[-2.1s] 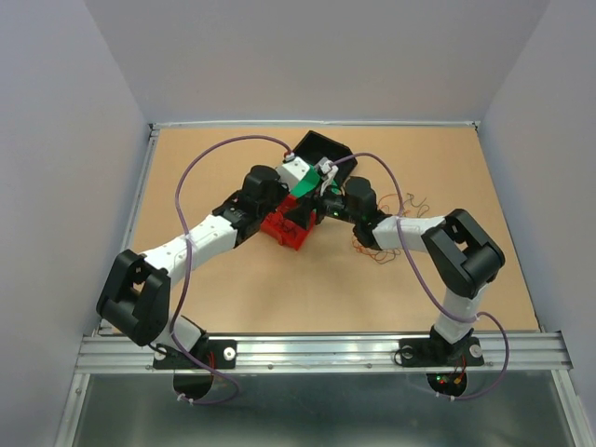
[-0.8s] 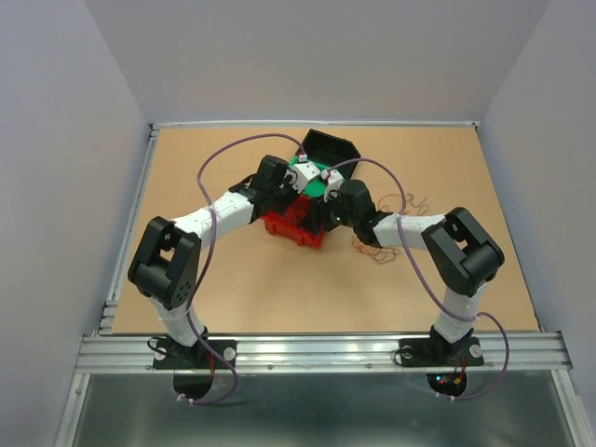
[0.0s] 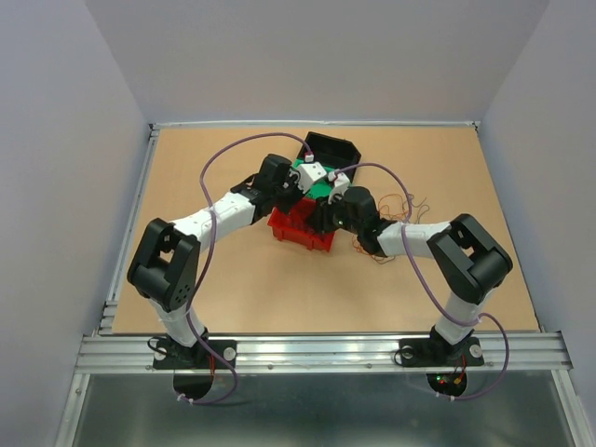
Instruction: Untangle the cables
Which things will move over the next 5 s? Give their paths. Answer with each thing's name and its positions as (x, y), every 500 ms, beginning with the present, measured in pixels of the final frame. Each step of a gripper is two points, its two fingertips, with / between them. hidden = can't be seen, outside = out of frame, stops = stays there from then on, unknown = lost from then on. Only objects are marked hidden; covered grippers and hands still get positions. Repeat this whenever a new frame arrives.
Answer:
thin orange cable: (372, 241) (372, 241) (372, 241) (372, 241) (372, 241) (372, 241) (372, 241) (372, 241) (372, 241) (375, 236) (375, 198)
robot's left gripper: (293, 199)/(293, 199) (282, 197)/(282, 197) (278, 199)/(278, 199) (287, 210)/(287, 210) (284, 219)/(284, 219) (273, 195)/(280, 202) (270, 194)/(286, 212) (277, 190)/(295, 216) (281, 192)/(298, 219) stops
robot's right gripper: (303, 219)/(311, 216) (296, 210)/(300, 208) (293, 201)/(298, 198) (332, 187)/(337, 186) (348, 184)/(353, 184) (343, 196)/(351, 195) (370, 190)/(392, 197) (380, 206)/(403, 213) (346, 234)/(370, 231) (362, 243)/(362, 243) (373, 199)/(373, 199)

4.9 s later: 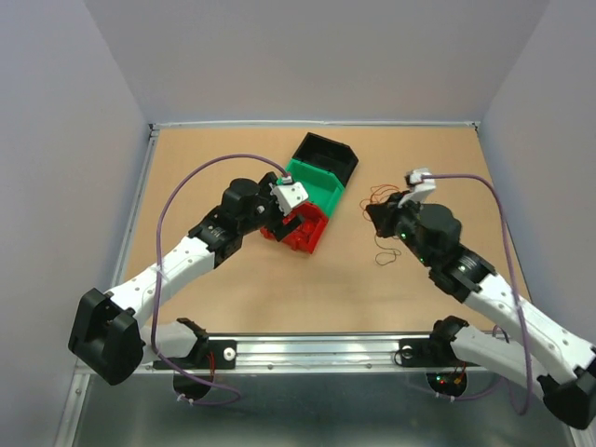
thin orange cable: (378, 202) (352, 168) (311, 167) (306, 190) stops
thin orange cable: (398, 208) hidden hidden hidden (398, 208) (398, 208) (398, 210) (397, 210) (394, 207) (375, 181) (369, 173)
thin grey cable: (398, 229) (398, 229) (398, 229) (398, 229) (398, 229) (398, 229) (398, 229) (397, 229) (393, 233) (369, 229) (365, 226)
robot's left gripper: (281, 192)/(298, 219) (272, 185)/(292, 210) (244, 171)/(270, 190) (243, 171)/(269, 189) (243, 171)/(269, 189) (244, 172)/(270, 190) (245, 174)/(271, 192) (245, 174)/(271, 192) (245, 174)/(271, 192) (246, 174)/(271, 192) (283, 178)/(302, 204)
robot's right gripper: (368, 204)/(368, 204) (342, 174)/(342, 174) (307, 165)/(307, 165) (302, 191)/(302, 191) (311, 177)/(326, 174) (368, 179)/(389, 183) (376, 207)/(396, 210) (384, 210)/(391, 211) (383, 197)/(383, 197) (367, 166)/(367, 166) (365, 156)/(365, 156)

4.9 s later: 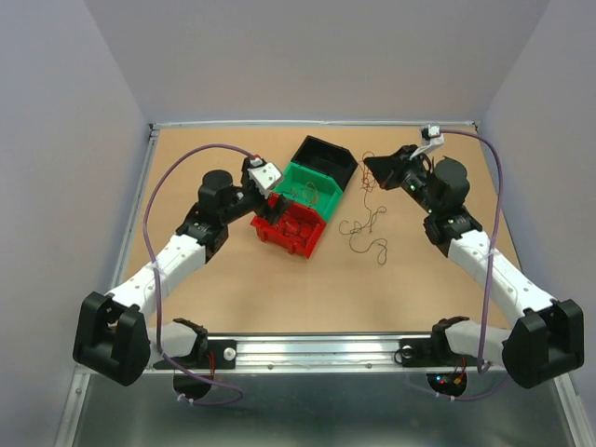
thin orange cable: (369, 174) (374, 164) (374, 165) (382, 163) (420, 144) (418, 155) (393, 167) (344, 170) (315, 169) (306, 178) (310, 186)
thin grey cable: (365, 226) (366, 225) (364, 228) (364, 232) (364, 253) (365, 252) (370, 241) stops
robot's left gripper: (273, 176)/(293, 201) (345, 193)/(356, 222) (368, 188)/(375, 207) (376, 202)/(376, 202) (370, 229)/(370, 229) (363, 207)/(374, 234) (313, 169)/(332, 196) (256, 154)/(285, 171) (251, 150)/(281, 165) stops
robot's right gripper: (364, 159)/(364, 159) (375, 142)/(375, 142) (379, 146)/(379, 146) (389, 142)/(389, 142) (439, 104)/(439, 104) (434, 121)/(434, 121) (388, 132)/(388, 132) (332, 157)/(332, 157) (305, 151)/(305, 151) (295, 159)/(295, 159) (307, 189)/(307, 189)

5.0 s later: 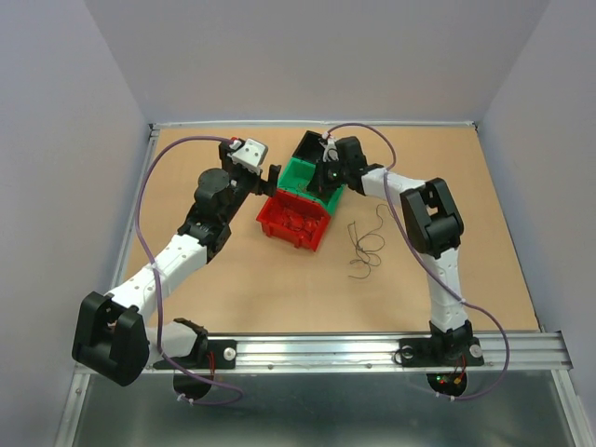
red bin: (293, 221) (282, 229) (274, 236) stops
green bin: (309, 185) (304, 194) (296, 201) stops
black bin: (323, 156) (321, 165) (317, 171) stops
thin black cable: (295, 221) (285, 229) (277, 236) stops
thin orange cable: (304, 188) (299, 197) (293, 206) stops
thin orange cable: (311, 185) (301, 197) (296, 205) stops
thin grey cable: (370, 241) (370, 241) (370, 241) (370, 241) (369, 243) (369, 245) (368, 224) (355, 174) (338, 137) (322, 139) (324, 169)
robot's left gripper: (249, 150)/(280, 165) (250, 153)/(280, 168) (241, 148)/(272, 161) (243, 150)/(274, 164) (247, 150)/(278, 166) (250, 151)/(280, 167) (250, 151)/(280, 167) (249, 151)/(279, 167) (249, 152)/(278, 167) (237, 149)/(269, 161) (236, 148)/(268, 160)
robot's right gripper: (307, 189)/(307, 189) (294, 204)/(294, 204) (289, 204)/(295, 200) (307, 197)/(333, 187) (344, 218)/(375, 216) (359, 237)/(363, 237) (361, 222)/(361, 222) (349, 162)/(349, 162) (336, 103)/(336, 103) (310, 122)/(310, 122) (315, 160)/(315, 160)

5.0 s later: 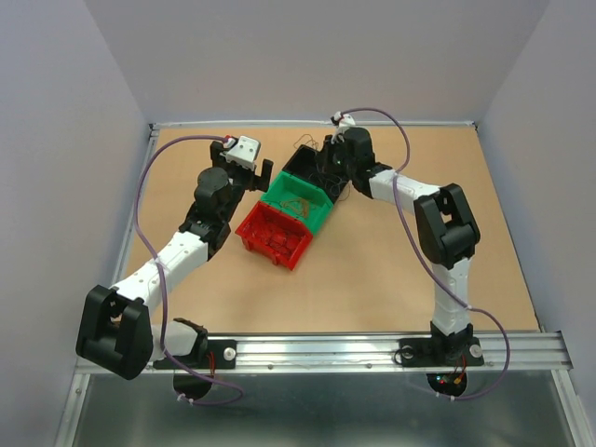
thin grey cable: (324, 169) (327, 173) (326, 174) (325, 176) (325, 177) (325, 177) (325, 177) (326, 176) (325, 175) (320, 172) (311, 175)
robot's right gripper: (314, 158)/(314, 158) (320, 180)/(320, 180) (317, 180)/(318, 180) (325, 171)/(338, 169) (345, 189)/(365, 190) (343, 192)/(356, 194) (346, 187)/(353, 189) (349, 186)/(350, 186) (349, 183)/(349, 183) (335, 161)/(335, 161) (312, 180)/(312, 180)

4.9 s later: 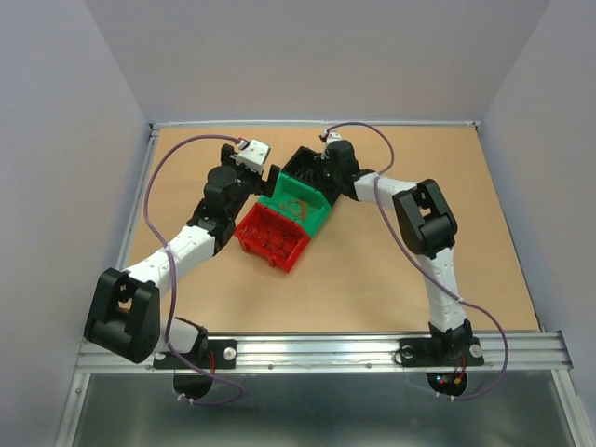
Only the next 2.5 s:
robot's left gripper: (245, 155)/(274, 169) (245, 157)/(274, 171) (244, 155)/(273, 168) (213, 152)/(249, 166) (214, 191)/(248, 209) (224, 191)/(255, 212)
robot's right gripper: (314, 178)/(314, 178) (313, 182)/(313, 182) (315, 178)/(320, 176) (341, 191)/(364, 183) (394, 207)/(422, 195) (378, 211)/(406, 201)

